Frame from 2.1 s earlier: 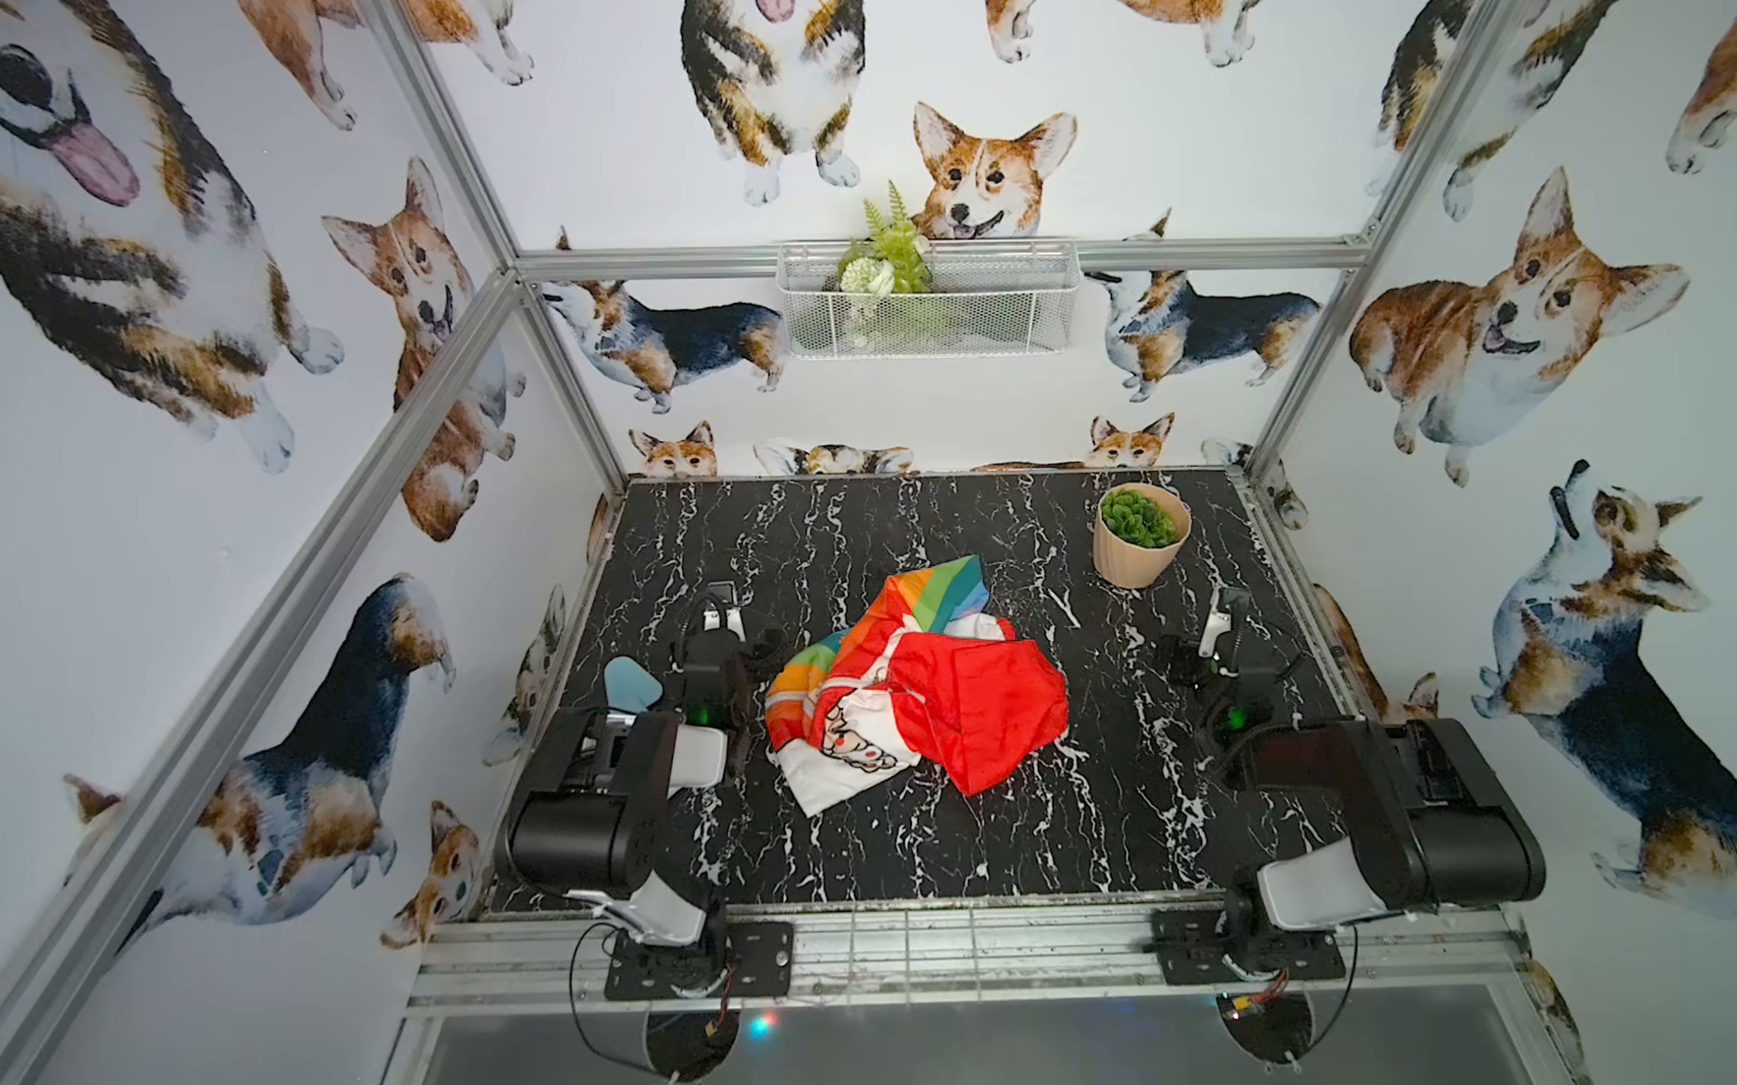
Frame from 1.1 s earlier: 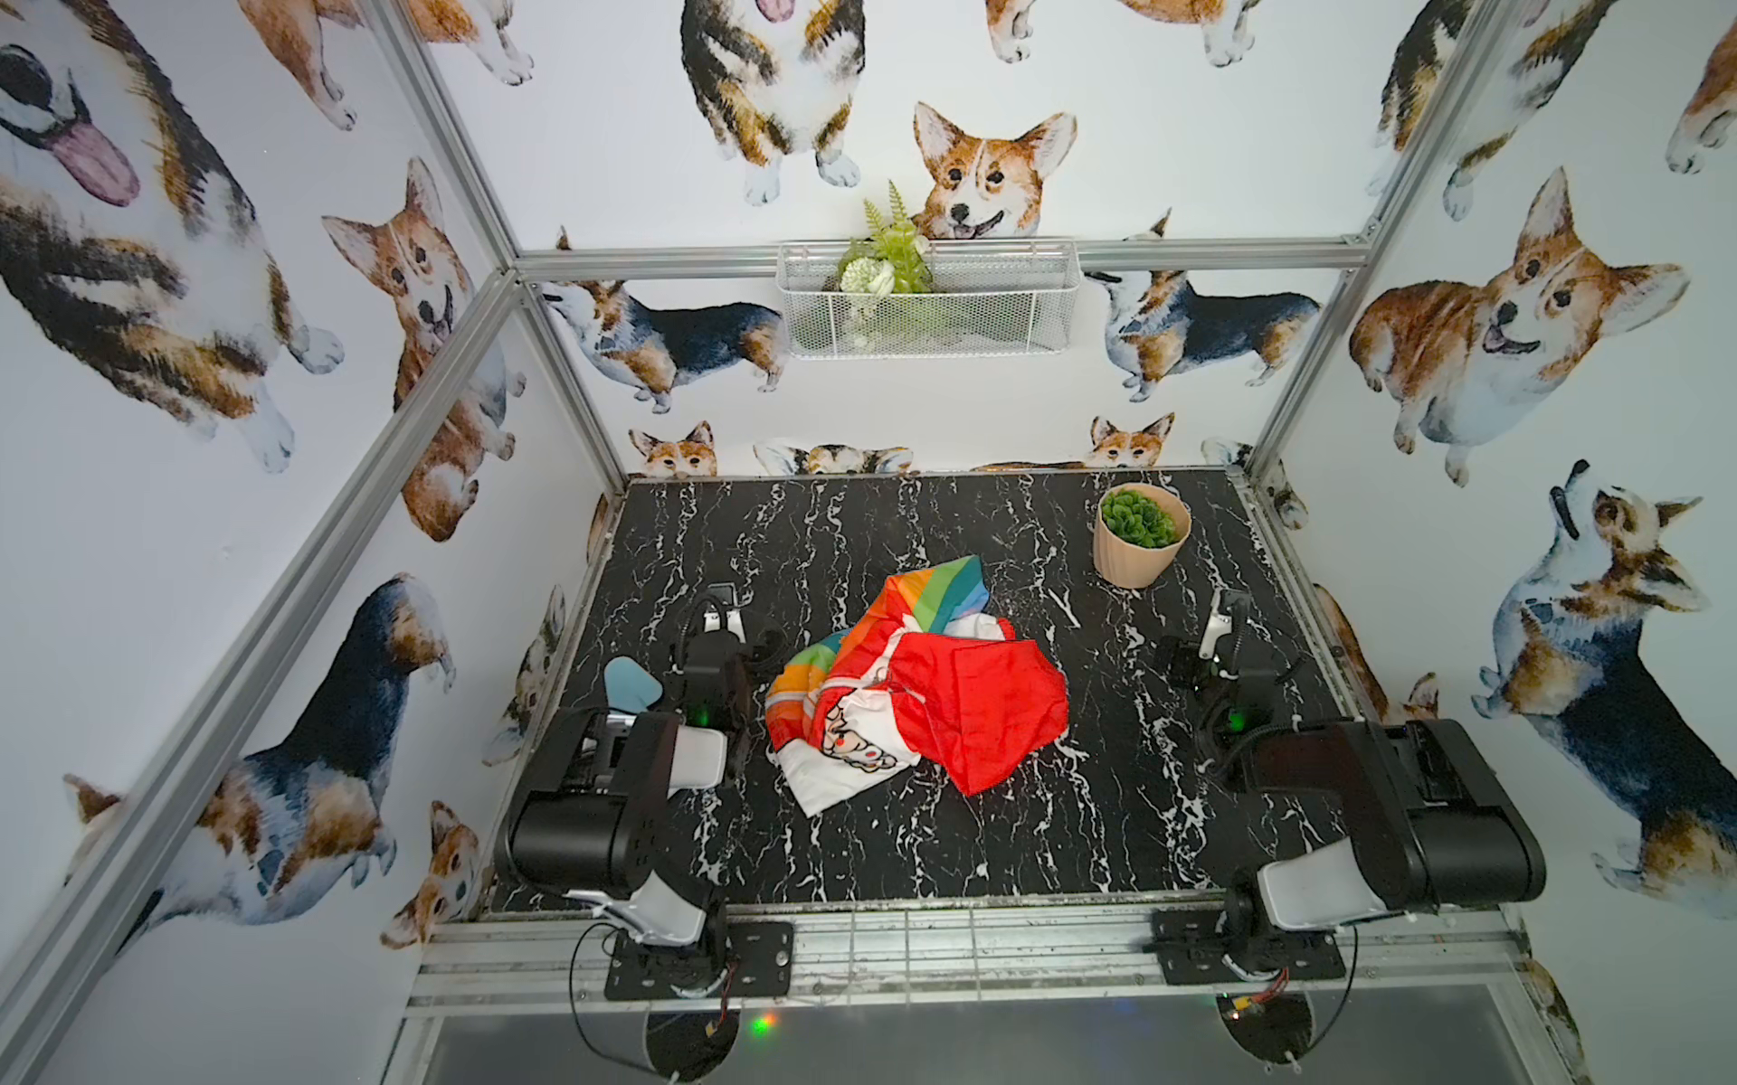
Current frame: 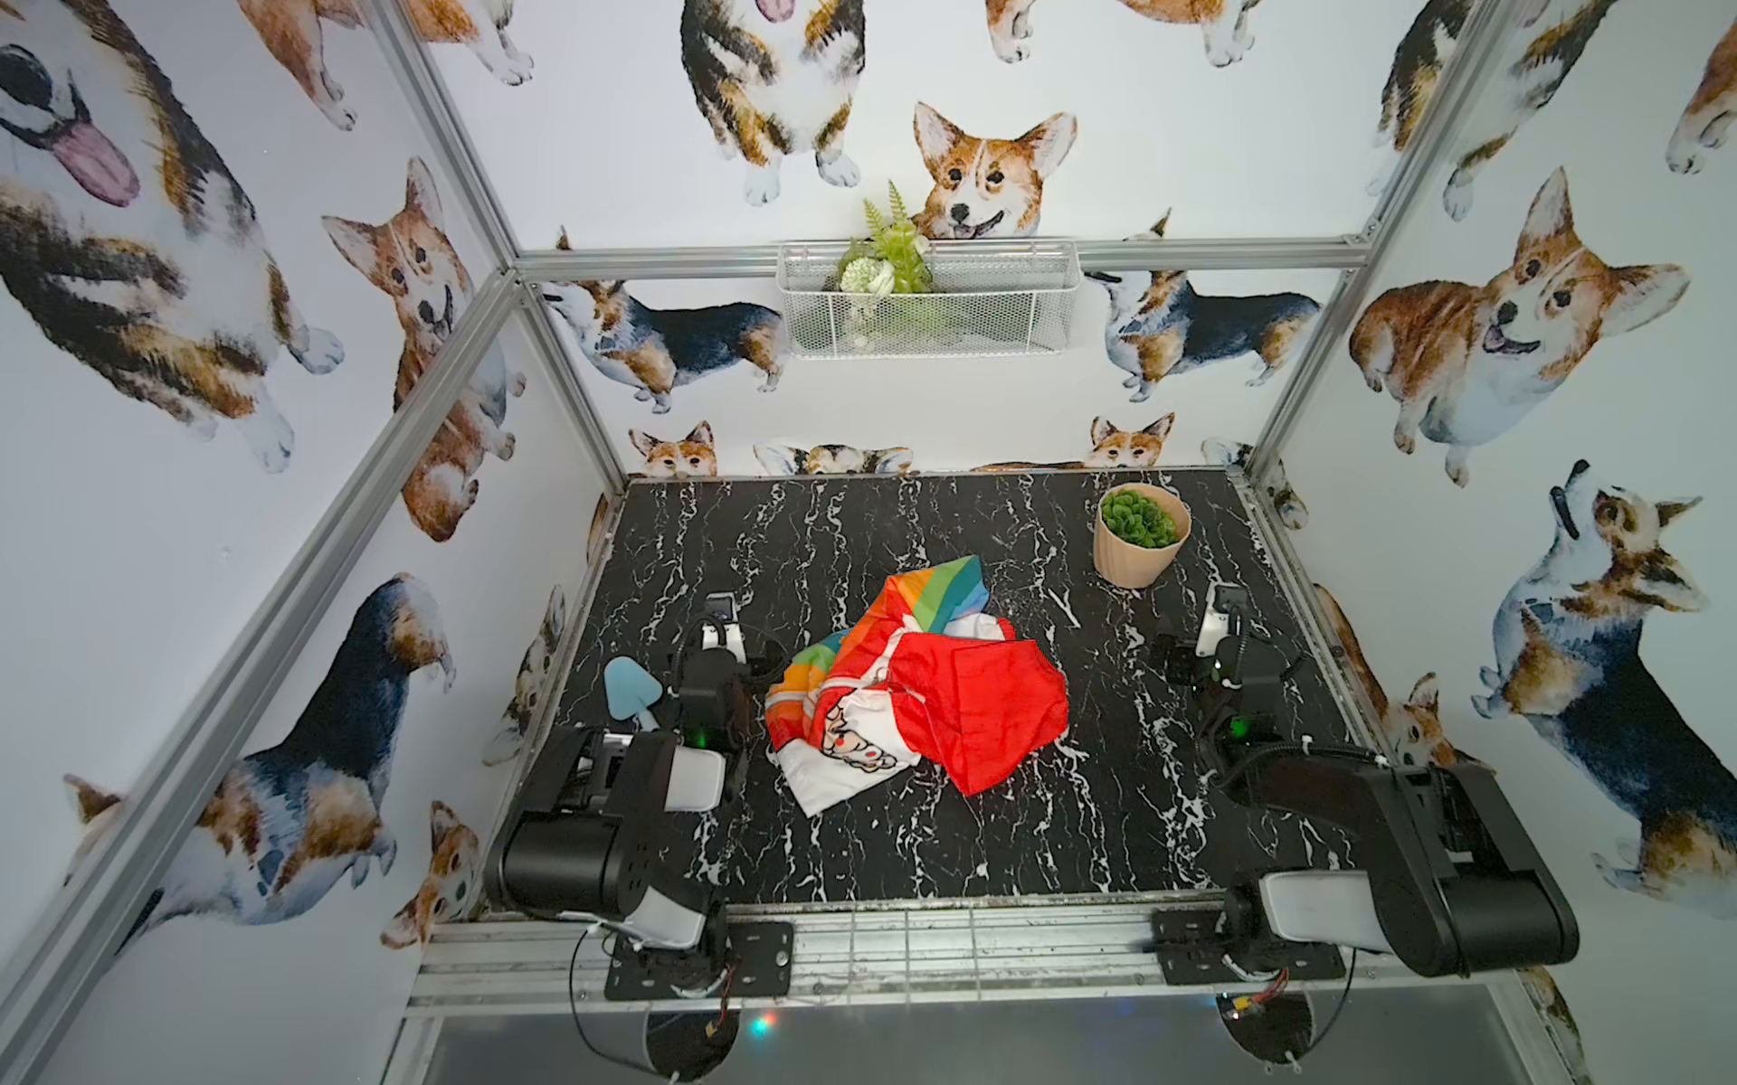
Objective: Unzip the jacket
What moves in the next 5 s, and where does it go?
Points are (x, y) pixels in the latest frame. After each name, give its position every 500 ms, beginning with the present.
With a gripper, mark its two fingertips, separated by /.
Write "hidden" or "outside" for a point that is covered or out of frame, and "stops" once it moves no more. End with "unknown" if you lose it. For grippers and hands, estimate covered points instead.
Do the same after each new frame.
rainbow and white jacket with red hood: (917, 689) (917, 689) (917, 689) (917, 689) (919, 689) (926, 688) (938, 686) (939, 685) (940, 681) (944, 668) (937, 634)
robot's left gripper: (698, 630)/(765, 626) (699, 623)/(765, 618) (677, 606)/(749, 591) (675, 639)/(741, 604) (793, 661)/(861, 652) (860, 674)/(920, 673) (894, 663)/(952, 669) (879, 655)/(939, 661) (843, 648)/(905, 646) (810, 653)/(870, 642) (771, 646)/(833, 629)
robot's right gripper: (1165, 616)/(1234, 622) (1161, 623)/(1229, 629) (1160, 591)/(1232, 595) (1164, 579)/(1223, 605) (1072, 626)/(1116, 646) (1048, 689)/(1095, 713) (1030, 691)/(1069, 714) (1045, 683)/(1079, 701) (1082, 659)/(1083, 660) (1084, 575)/(1085, 575) (1003, 458)/(1003, 458)

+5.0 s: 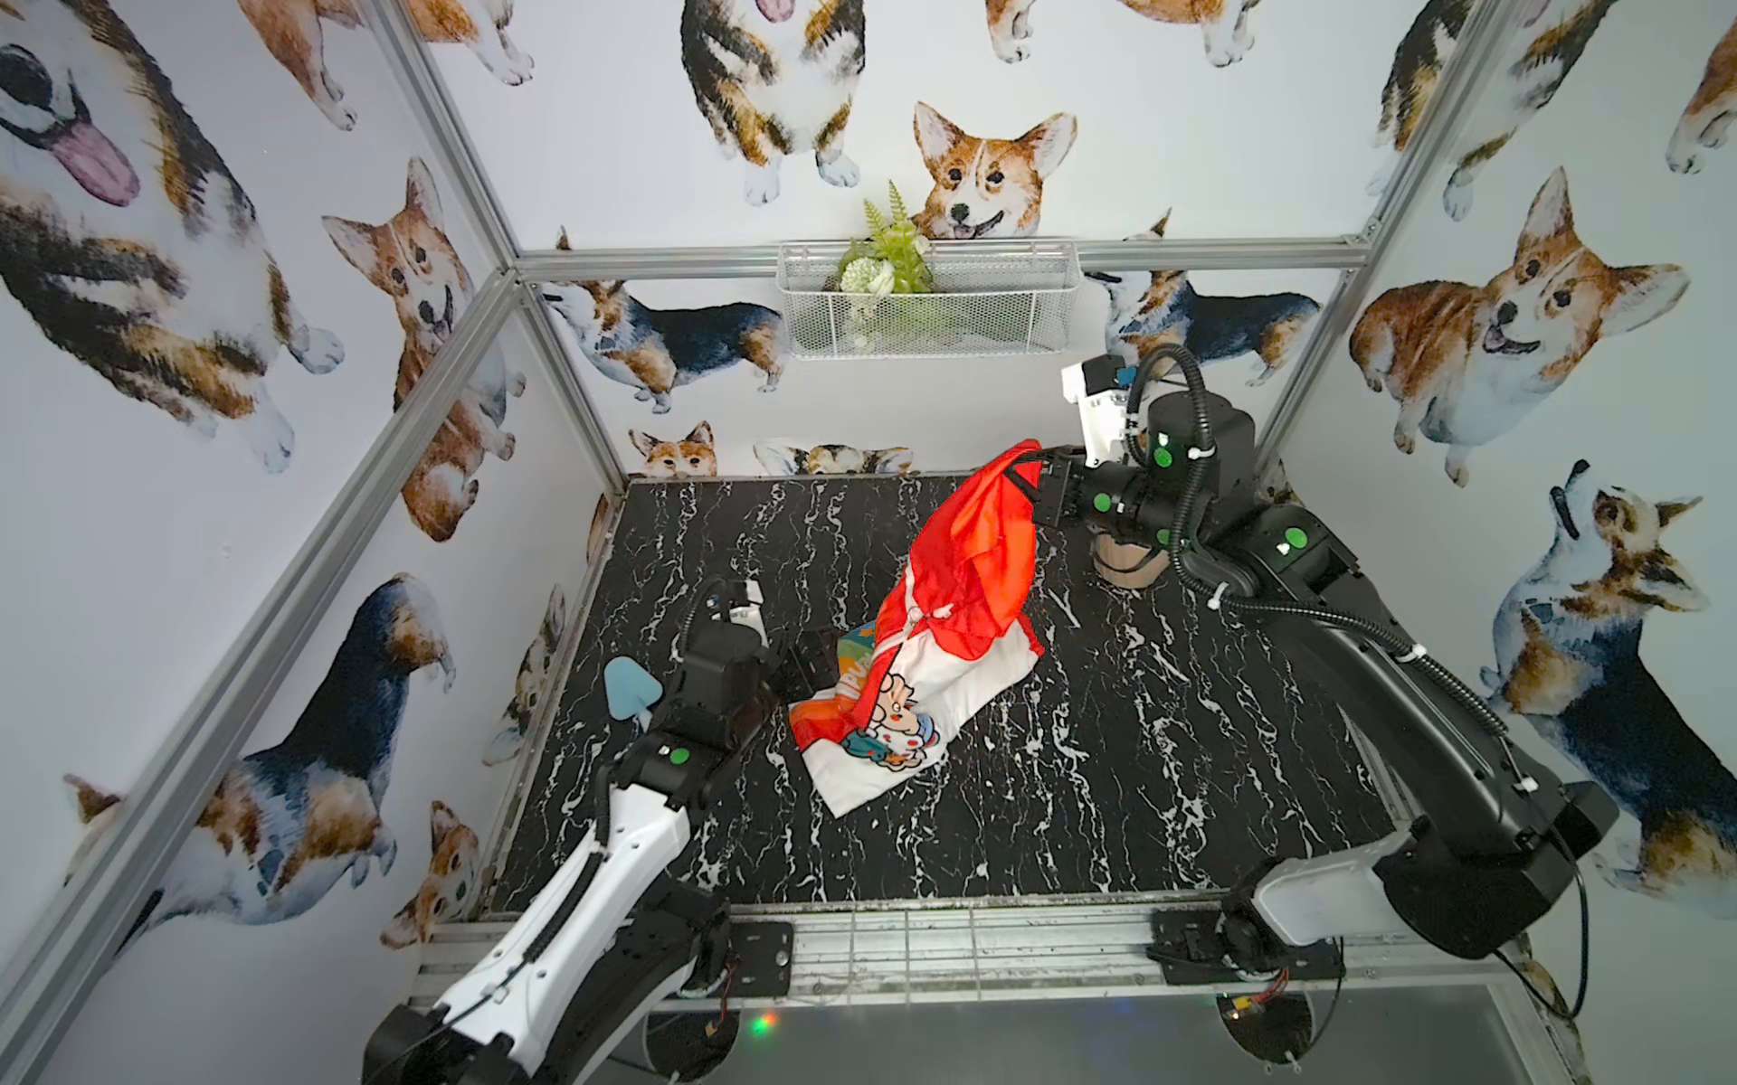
rainbow and white jacket with red hood: (934, 635) (981, 641) (1020, 709) (1021, 713) (1023, 713) (1011, 650) (1000, 625) (1028, 678) (994, 697) stops
robot's left gripper: (773, 647)/(834, 630) (762, 647)/(825, 629) (844, 626)/(905, 621) (959, 576)/(1018, 580) (1000, 597)/(1017, 599) (960, 541)/(961, 541) (926, 565)/(927, 565) (963, 684)/(1023, 724) (853, 656)/(893, 651) (873, 668)/(898, 655) (881, 678)/(904, 662)
robot's right gripper: (1010, 465)/(1010, 465) (1114, 437)/(1115, 437) (1212, 670)/(1212, 670) (1182, 708)/(1182, 708) (1184, 696)/(1184, 696) (1191, 561)/(1191, 561) (1193, 474)/(1193, 475) (1185, 586)/(1185, 586) (1114, 668)/(1115, 668) (1076, 683)/(1076, 683) (1076, 685)/(1076, 685)

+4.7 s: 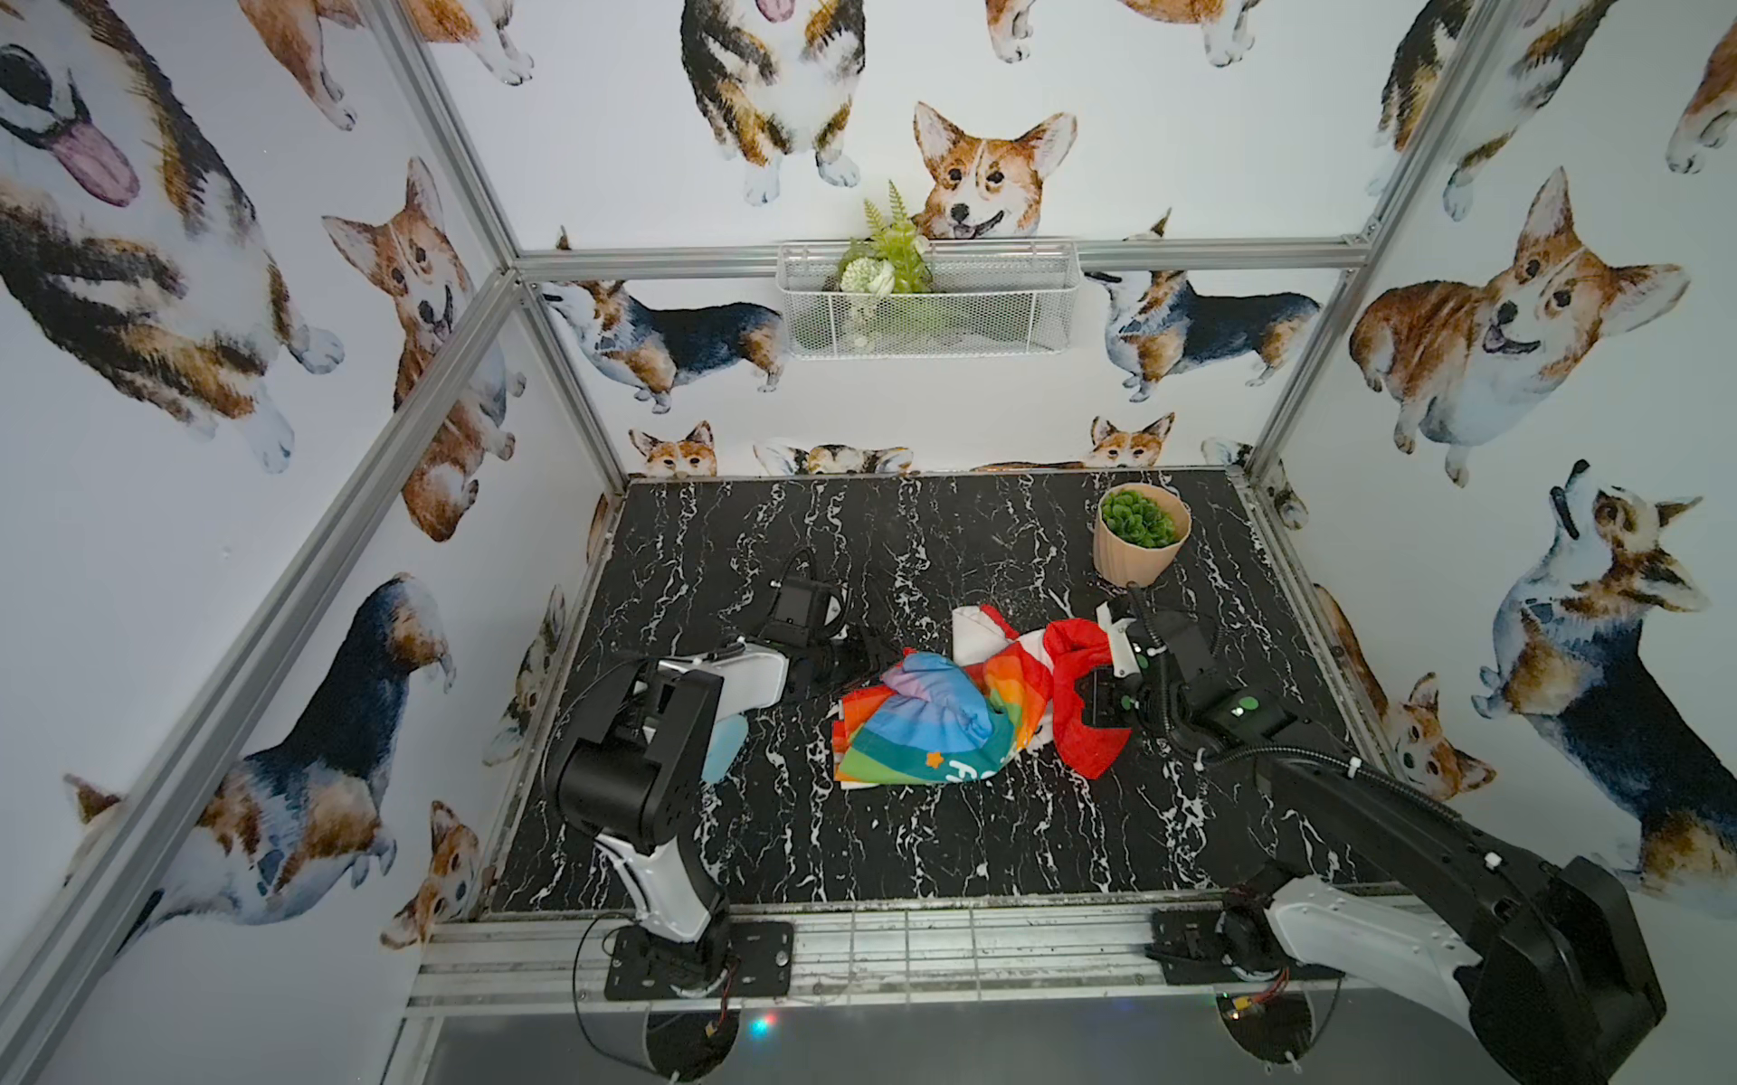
rainbow and white jacket with red hood: (982, 700) (982, 700) (984, 696) (984, 666) (981, 598) (1010, 561) (1034, 617) (944, 661) (905, 668) stops
robot's left gripper: (878, 669)/(902, 654) (888, 679)/(908, 665) (904, 667)/(906, 666) (876, 555)/(878, 555) (772, 480)/(775, 479) (723, 463)/(726, 463) (722, 475)/(726, 475) (698, 547)/(704, 544) (628, 591)/(685, 547) (863, 604)/(923, 607) (990, 651)/(1044, 668)
robot's right gripper: (1077, 684)/(1077, 684) (1075, 685)/(1076, 685) (1077, 684)/(1078, 684) (1136, 582)/(1137, 582) (1217, 455)/(1218, 455) (1371, 400)/(1372, 400) (1454, 392)/(1454, 392) (1026, 461)/(1026, 461) (986, 487)/(1036, 483) (1145, 638)/(1194, 659) (1138, 678)/(1168, 706)

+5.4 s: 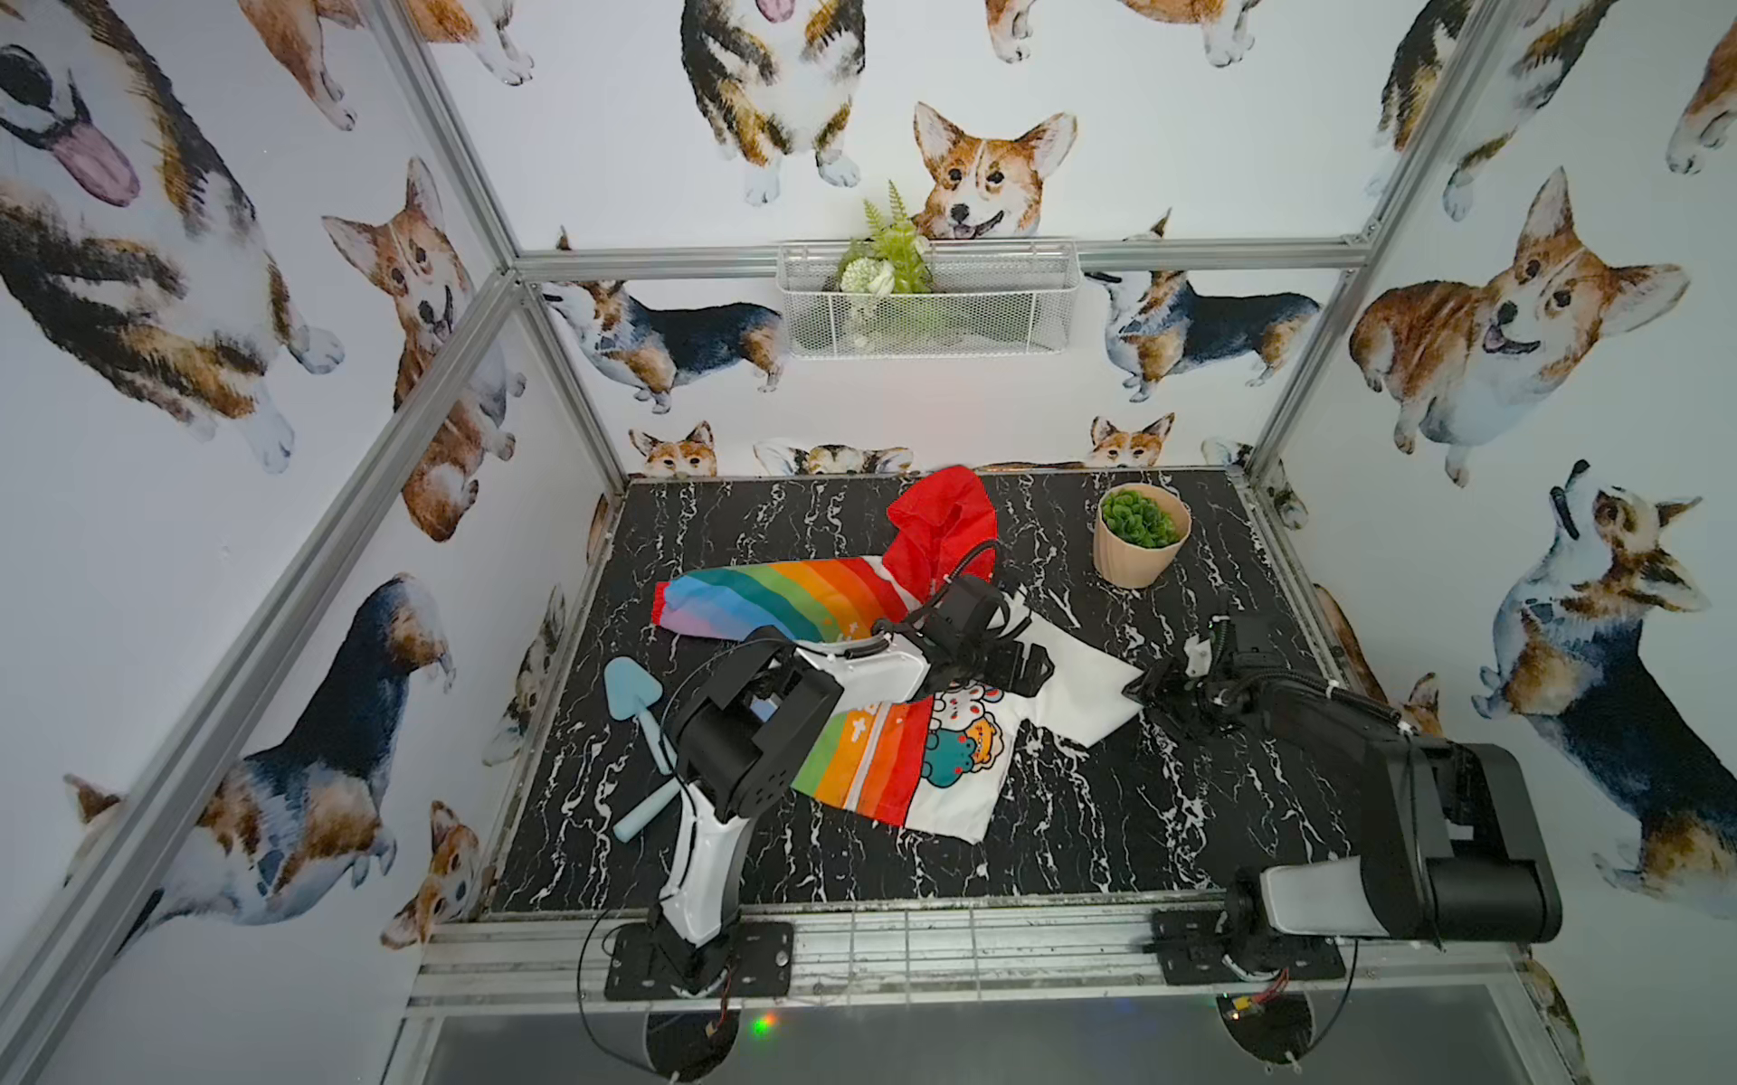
rainbow and white jacket with red hood: (904, 667) (903, 667) (901, 667) (900, 667) (898, 667) (898, 667) (898, 667) (898, 667) (901, 667) (935, 671) (950, 673)
robot's left gripper: (1000, 653)/(1053, 669) (998, 654)/(1050, 670) (986, 659)/(1034, 673) (981, 661)/(1029, 674) (1030, 648)/(1073, 666) (1066, 652)/(1080, 658) (1049, 670)/(1060, 674) (1050, 670)/(1060, 674) (974, 625)/(1013, 633) (941, 649)/(979, 652) (883, 629)/(930, 627)
robot's right gripper: (1125, 688)/(1148, 711) (1132, 666)/(1133, 667) (1103, 669)/(1109, 670) (1056, 632)/(1077, 643) (1131, 676)/(1150, 691) (1116, 683)/(1132, 698) (1100, 677)/(1117, 697) (1090, 679)/(1095, 688) (1118, 652)/(1118, 653) (1225, 677)/(1225, 678) (1231, 659)/(1265, 690)

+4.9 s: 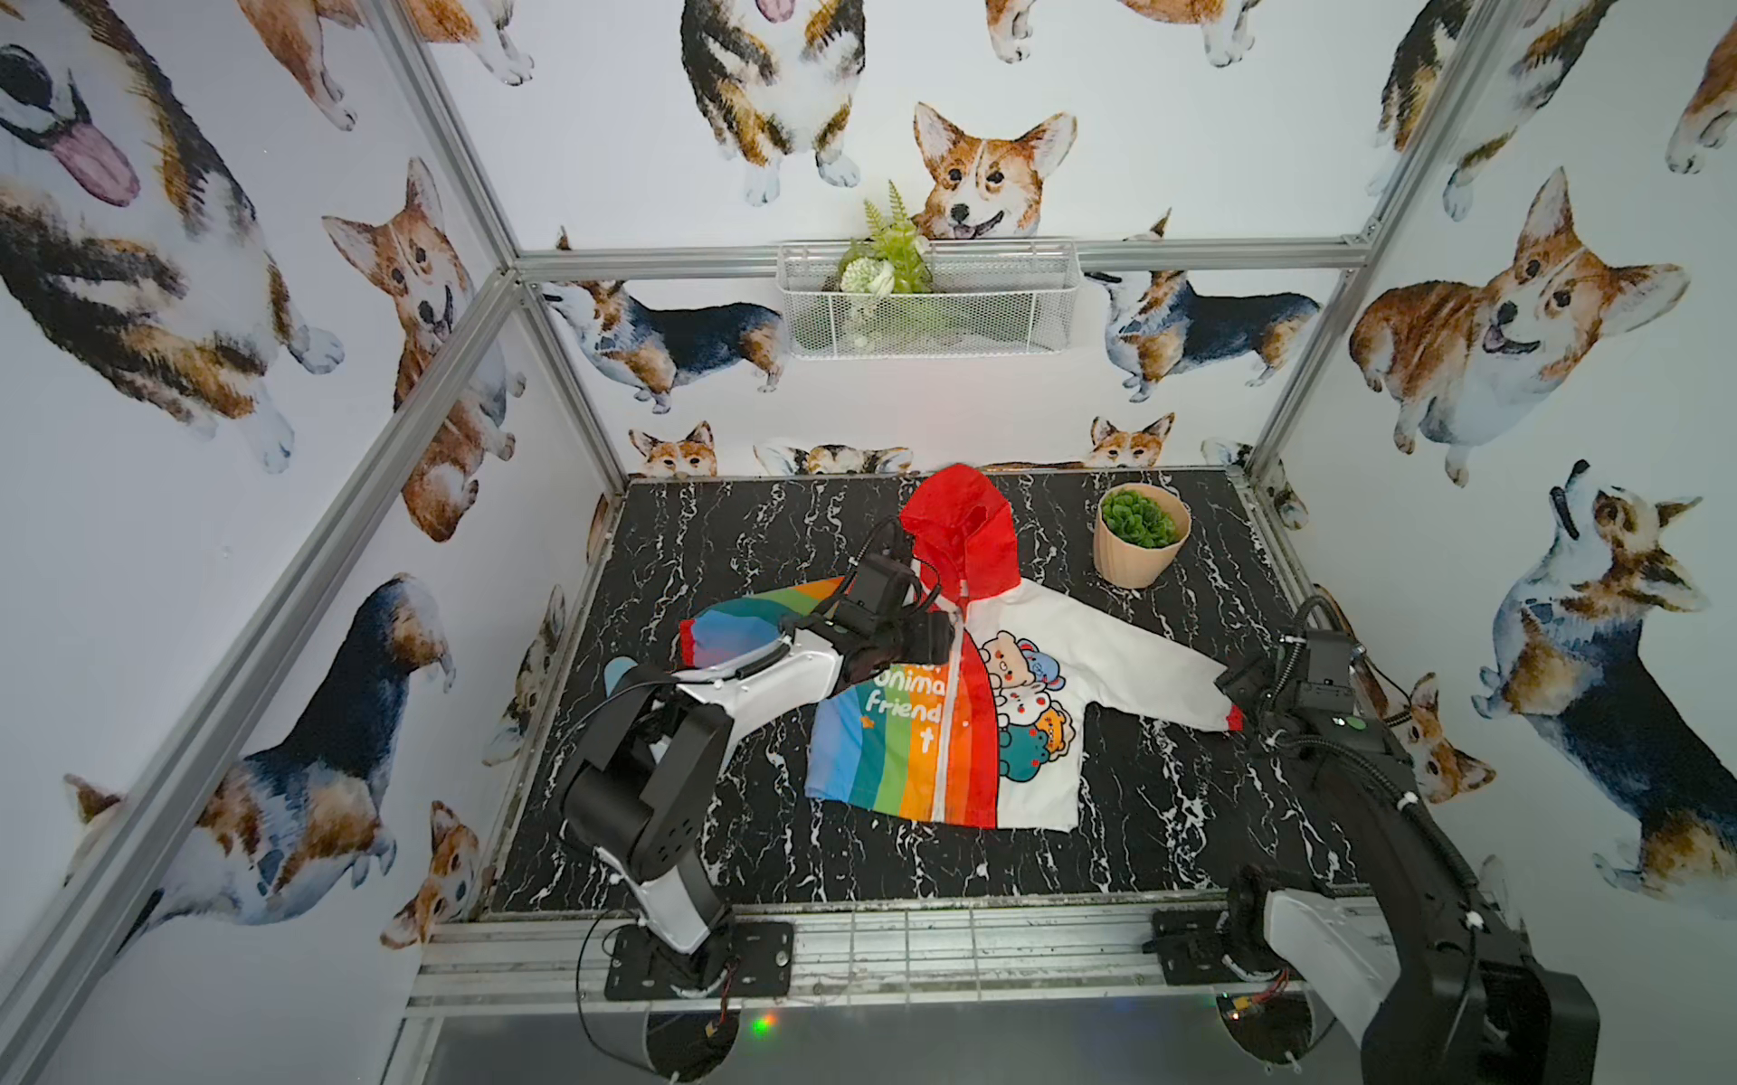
rainbow and white jacket with red hood: (950, 673) (950, 673) (952, 673) (958, 657) (958, 656) (958, 656) (958, 656) (958, 656) (963, 662) (971, 682) (979, 694)
robot's left gripper: (908, 632)/(955, 633) (835, 642)/(868, 635) (838, 641)/(870, 633) (841, 644)/(874, 636) (833, 615)/(893, 604) (808, 750)/(872, 748) (800, 780)/(862, 775) (827, 786)/(853, 782) (845, 759)/(846, 759) (793, 782)/(865, 776) (818, 645)/(881, 636)
robot's right gripper: (1232, 669)/(1271, 711) (1122, 661)/(1136, 665) (1093, 673)/(1099, 674) (1095, 652)/(1102, 653) (1088, 653)/(1124, 658) (1093, 755)/(1136, 763) (1074, 777)/(1105, 786) (1076, 776)/(1088, 780) (1109, 750)/(1110, 750) (1113, 769)/(1157, 779) (1072, 642)/(1113, 650)

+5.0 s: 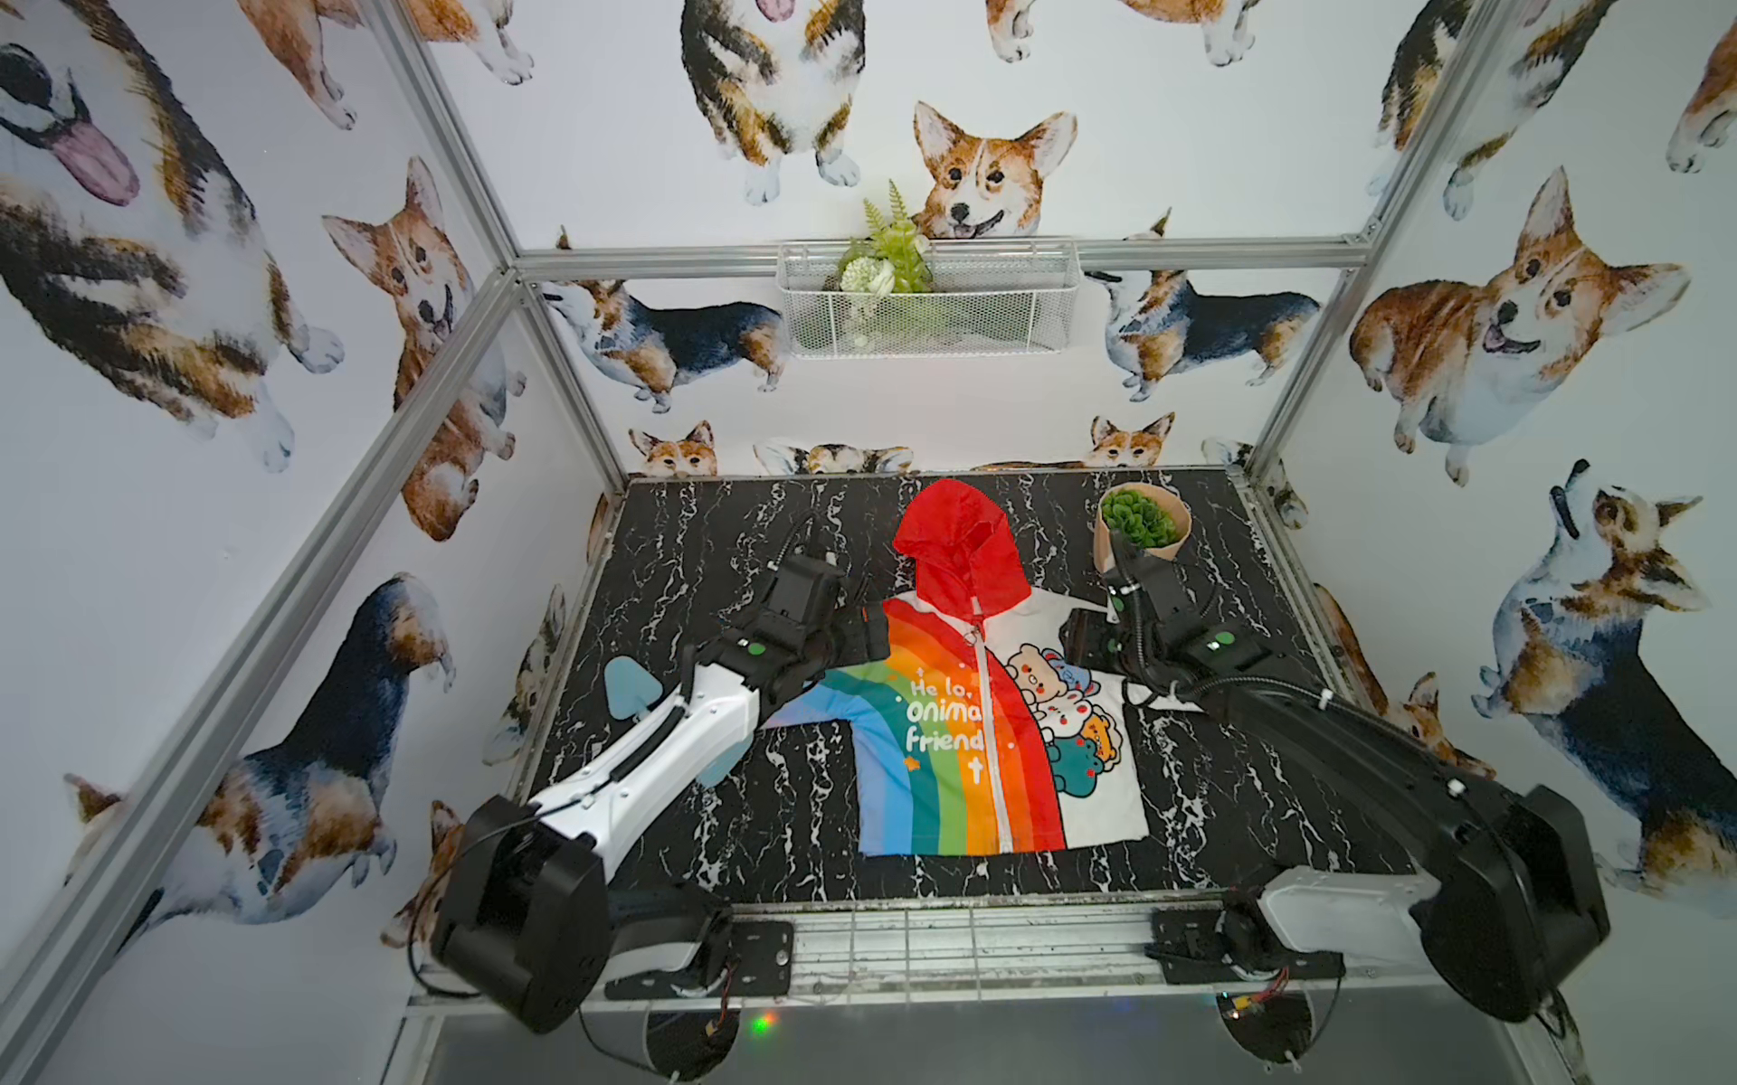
robot's left gripper: (823, 634)/(886, 624) (878, 563)/(934, 558) (875, 558)/(926, 552) (894, 551)/(944, 547) (897, 554)/(949, 553) (891, 547)/(944, 546) (882, 537)/(913, 535) (878, 529)/(891, 529) (889, 550)/(914, 551) (864, 520)/(923, 518) (860, 625)/(887, 623)
robot's right gripper: (1065, 634)/(1106, 641) (979, 556)/(1015, 563) (978, 536)/(1007, 544) (1010, 510)/(1033, 518) (1009, 512)/(1031, 519) (1009, 513)/(1031, 522) (1018, 519)/(1040, 527) (1030, 522)/(1053, 529) (1027, 540)/(1051, 548) (1019, 524)/(1064, 538) (1063, 616)/(1079, 622)

